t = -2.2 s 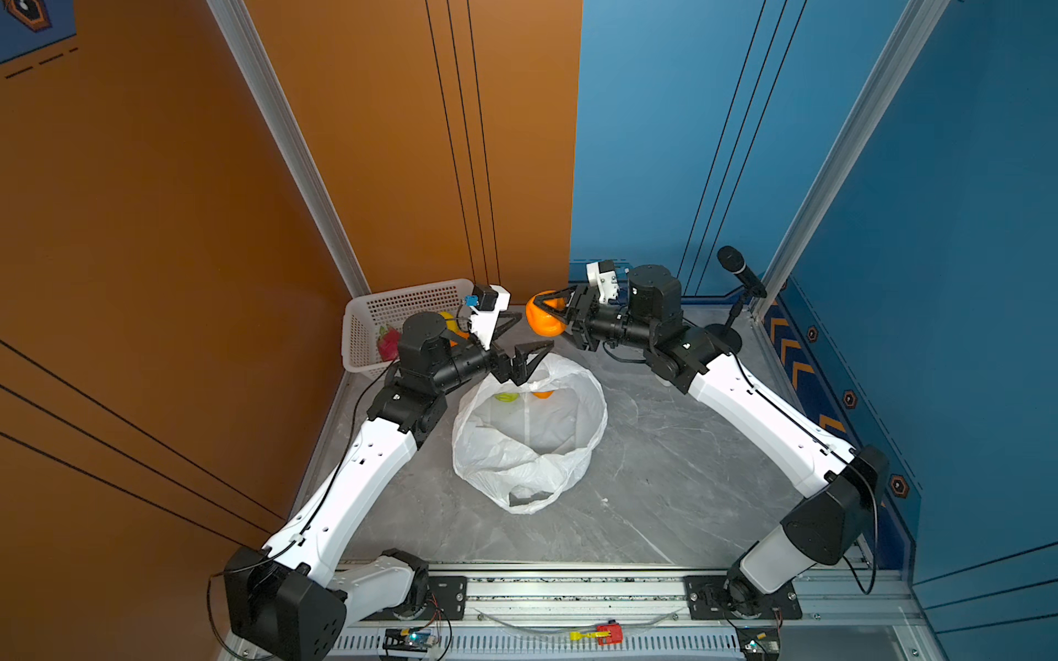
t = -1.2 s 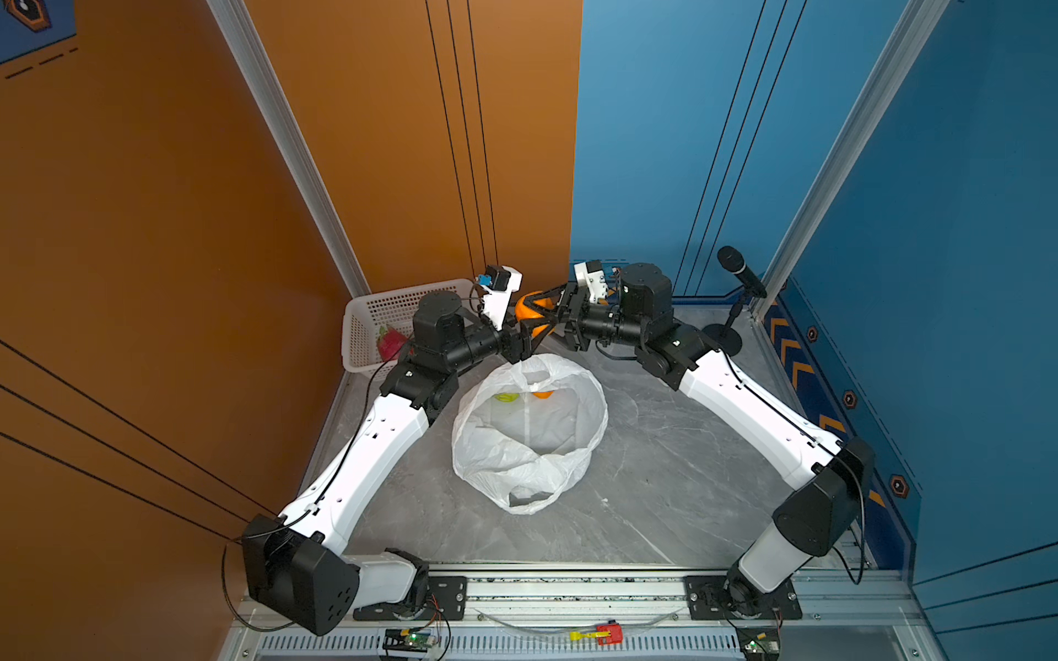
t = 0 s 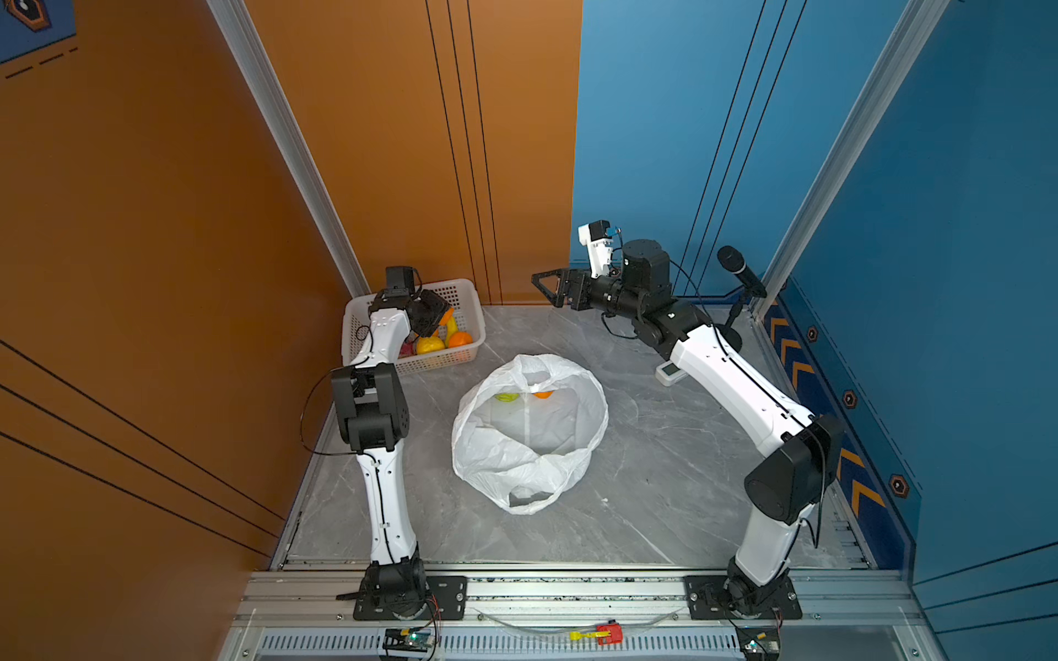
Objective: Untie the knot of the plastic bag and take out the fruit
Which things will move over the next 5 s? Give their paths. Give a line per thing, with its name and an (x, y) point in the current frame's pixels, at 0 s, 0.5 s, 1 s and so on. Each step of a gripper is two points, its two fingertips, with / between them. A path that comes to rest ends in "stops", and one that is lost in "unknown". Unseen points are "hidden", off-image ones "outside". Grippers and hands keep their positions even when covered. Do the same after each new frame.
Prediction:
robot's left gripper: (440, 321)/(450, 304) (458, 318)/(464, 300) (462, 324)/(470, 300) (452, 307)/(465, 281) (469, 311)/(491, 288) (461, 366)/(495, 355) (485, 434)/(519, 428) (491, 483)/(514, 480) (492, 500)/(496, 499) stops
robot's right gripper: (534, 278)/(561, 277) (553, 266)/(579, 268) (560, 263)/(585, 266) (554, 273)/(580, 276) (551, 307)/(580, 307) (550, 372)/(573, 369) (543, 412)/(563, 410) (529, 428)/(548, 426) (519, 446)/(535, 441) (513, 453)/(526, 449) (498, 468)/(521, 459)

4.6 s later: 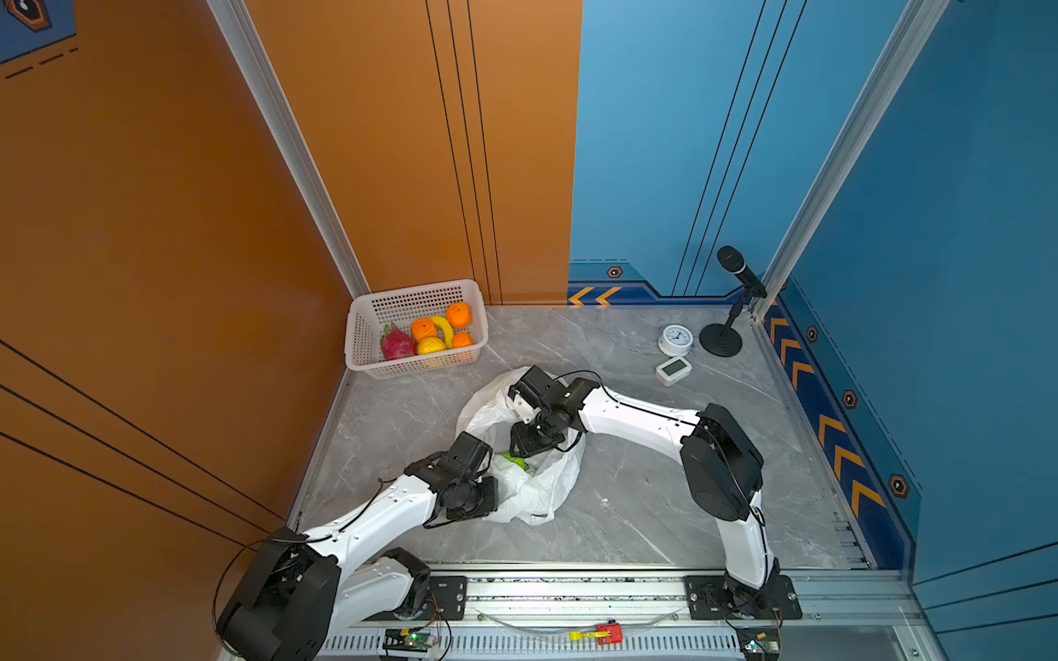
green round fruit: (516, 461) (517, 464) (523, 461) (531, 457) (524, 454) (521, 454) (524, 451) (519, 429) (529, 411) (543, 372) (547, 345)
robot's left gripper: (492, 507)/(492, 507) (491, 503)/(491, 503) (477, 486)/(498, 480) (480, 475)/(508, 459) (490, 478)/(498, 473) (490, 479)/(497, 475) (490, 474)/(497, 470) (492, 457)/(500, 454) (486, 451)/(505, 443) (470, 407)/(501, 398) (479, 351)/(514, 359)
robot's right gripper: (511, 455)/(525, 450) (498, 471)/(522, 462) (512, 461)/(536, 453) (511, 457)/(536, 448) (513, 448)/(540, 439) (510, 453)/(538, 444) (512, 451)/(532, 444) (511, 433)/(533, 427) (519, 423)/(541, 417) (535, 366)/(556, 370) (536, 336)/(552, 352)

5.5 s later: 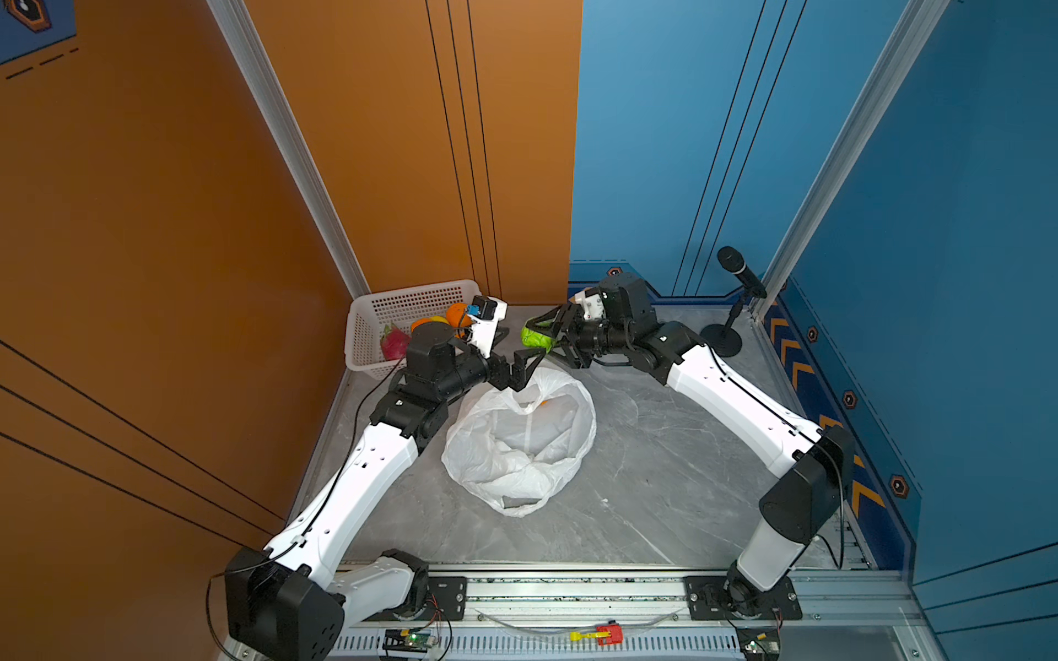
green round fruit: (539, 337) (533, 337) (516, 324) (463, 302) (422, 317) (392, 340) (379, 351) stops
robot's left gripper: (511, 332)/(545, 352) (534, 321)/(556, 334) (520, 310)/(544, 319) (447, 297)/(469, 287) (412, 322)/(426, 302) (375, 350)/(388, 330) (368, 362)/(384, 342) (379, 357)/(405, 330) (413, 337)/(442, 311) (472, 335)/(509, 330) (499, 379)/(531, 397)
robot's right gripper: (530, 326)/(542, 347) (525, 324)/(536, 346) (540, 310)/(555, 339) (571, 305)/(588, 333) (574, 305)/(592, 332) (585, 323)/(606, 349) (596, 318)/(618, 344) (595, 315)/(616, 340) (585, 321)/(608, 345) (582, 342)/(607, 358) (573, 356)/(602, 367)

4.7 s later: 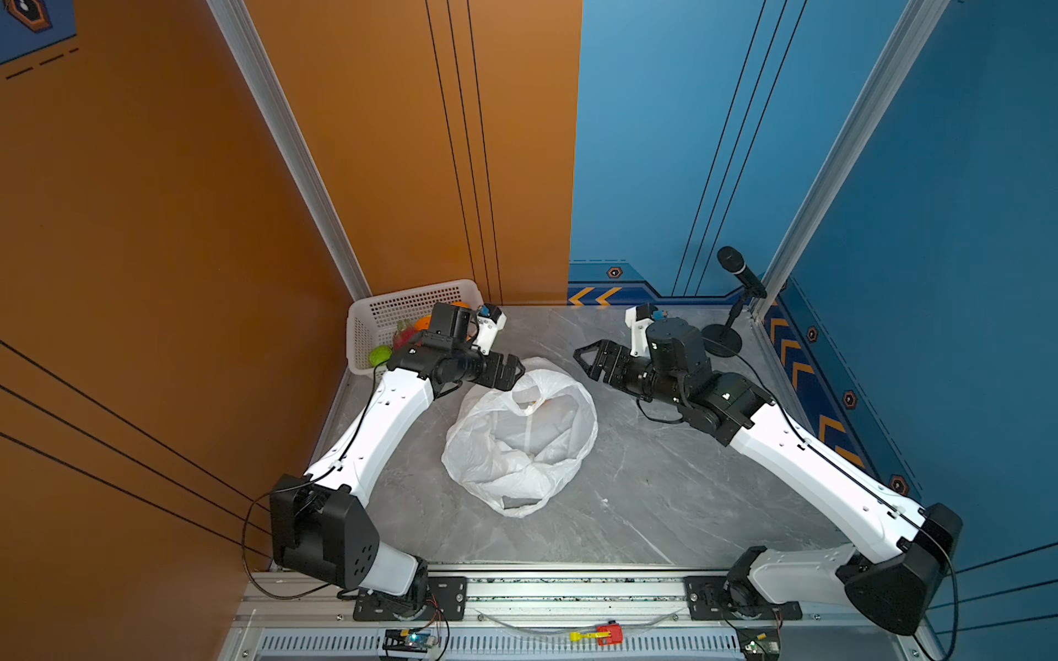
orange: (541, 395) (541, 394) (541, 392) (540, 391) (539, 391) (538, 390) (537, 390) (536, 390) (543, 395) (550, 398) (572, 386)
white plastic bag: (519, 436) (521, 435) (523, 434) (533, 428) (548, 419) (563, 410) (569, 403) (570, 398) (567, 403) stops
robot's left gripper: (489, 361)/(524, 372) (508, 393)/(527, 404) (520, 377)/(521, 377) (522, 365)/(523, 365) (528, 357)/(528, 357) (532, 358)/(532, 358) (537, 359)/(537, 359) (533, 367)/(534, 367) (529, 377)/(530, 377) (525, 368)/(530, 366) (516, 363)/(535, 358)
robot's right gripper: (576, 354)/(603, 366) (563, 363)/(592, 371) (541, 392)/(571, 386) (517, 420)/(545, 409) (525, 410)/(553, 408) (531, 383)/(560, 393) (530, 370)/(552, 384) (531, 374)/(546, 382) (538, 375)/(552, 382) (544, 391)/(559, 398) (568, 381)/(583, 388)

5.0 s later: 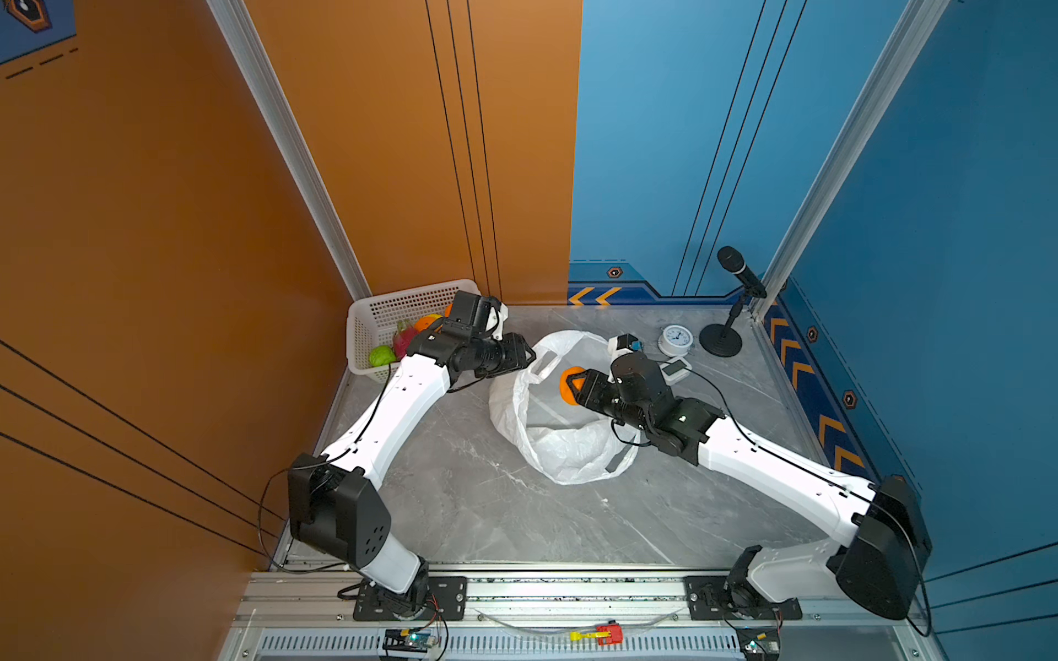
orange: (574, 385) (597, 334) (588, 325) (578, 321) (564, 307) (514, 289) (466, 298) (454, 318) hidden hidden hidden
robot's left gripper: (516, 361)/(535, 356) (524, 330)/(551, 331) (552, 319)/(583, 345) (567, 319)/(593, 339) (570, 315)/(589, 329) (504, 285)/(525, 289) (452, 305)/(471, 299) (448, 324)/(465, 315) (450, 333)/(473, 321) (438, 310)/(467, 295) (487, 325)/(520, 316)
robot's right gripper: (569, 379)/(585, 386) (595, 323)/(607, 335) (582, 317)/(589, 334) (578, 311)/(583, 329) (581, 303)/(586, 326) (600, 290)/(610, 321) (599, 294)/(611, 326) (597, 300)/(611, 332) (598, 305)/(615, 336) (602, 309)/(620, 339) (604, 349)/(626, 368)

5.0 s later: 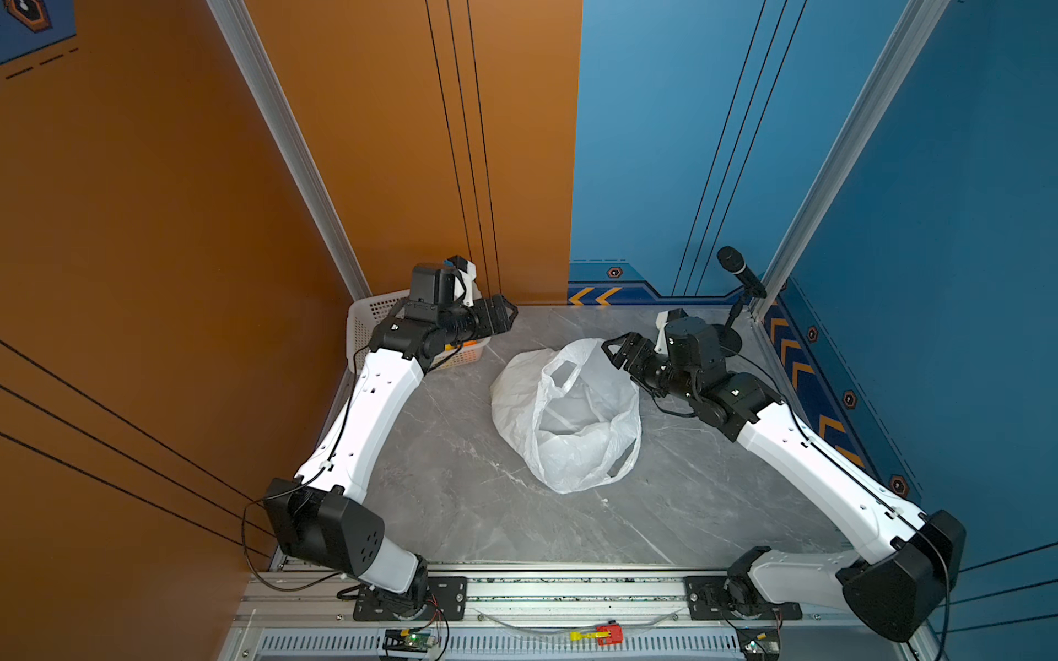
yellow-green pear: hidden hidden hidden hidden hidden hidden hidden (526, 397) (529, 397) (538, 397) (555, 389)
white plastic bag: (567, 413) (567, 413) (565, 412) (563, 411) (557, 413) (549, 401) (551, 398) (555, 401) (554, 402) (550, 398) (545, 395)
robot's left gripper: (483, 320)/(516, 311) (526, 375)/(560, 373) (543, 379)/(546, 379) (525, 367)/(525, 367) (521, 366)/(522, 366) (526, 349)/(527, 349) (534, 353)/(535, 353) (522, 359)/(522, 359) (520, 360)/(521, 360) (524, 352)/(525, 352) (519, 353)/(531, 354)
robot's right gripper: (604, 346)/(626, 365) (596, 381)/(618, 396) (555, 398)/(579, 407) (525, 404)/(548, 412) (505, 395)/(527, 406) (497, 375)/(519, 391) (501, 374)/(518, 388) (516, 381)/(528, 392) (520, 378)/(533, 388) (526, 391)/(540, 399) (545, 374)/(559, 383)

